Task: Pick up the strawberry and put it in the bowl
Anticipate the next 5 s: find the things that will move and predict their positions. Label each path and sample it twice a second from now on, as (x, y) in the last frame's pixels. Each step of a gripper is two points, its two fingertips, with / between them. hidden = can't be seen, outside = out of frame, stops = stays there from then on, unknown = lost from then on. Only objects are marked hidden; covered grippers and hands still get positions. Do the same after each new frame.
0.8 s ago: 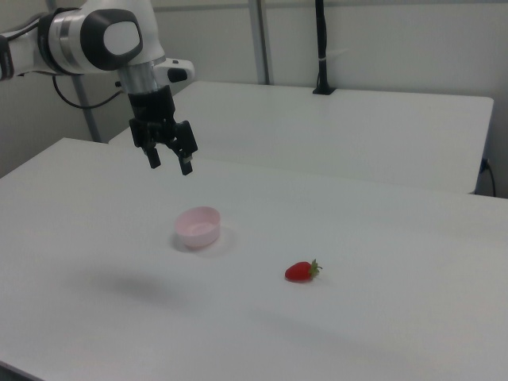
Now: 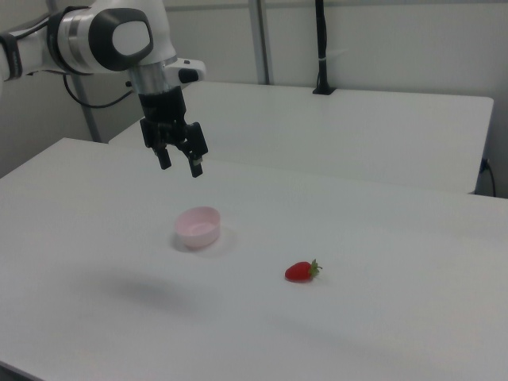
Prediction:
red strawberry: (302, 271) (302, 271) (302, 271) (302, 272) (303, 273) (303, 275) (294, 266) (286, 258) (279, 252) stops
gripper: (198, 175)/(170, 168) (242, 198)/(215, 186) (290, 244)/(271, 225) (312, 287)/(302, 261) (311, 290)/(304, 263) (306, 288)/(301, 265) (307, 283)/(304, 269) (301, 263)/(297, 250) (252, 225)/(246, 215) (282, 242)/(264, 227) (295, 261)/(272, 244)

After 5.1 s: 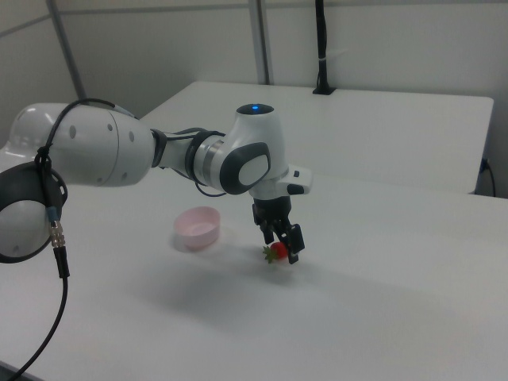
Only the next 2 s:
red strawberry: (279, 252) (280, 253) (275, 246) (262, 226) (215, 209)
gripper: (294, 262)/(272, 244) (291, 266)/(278, 250) (290, 260)/(283, 251) (274, 234)/(266, 226) (225, 212)/(217, 205)

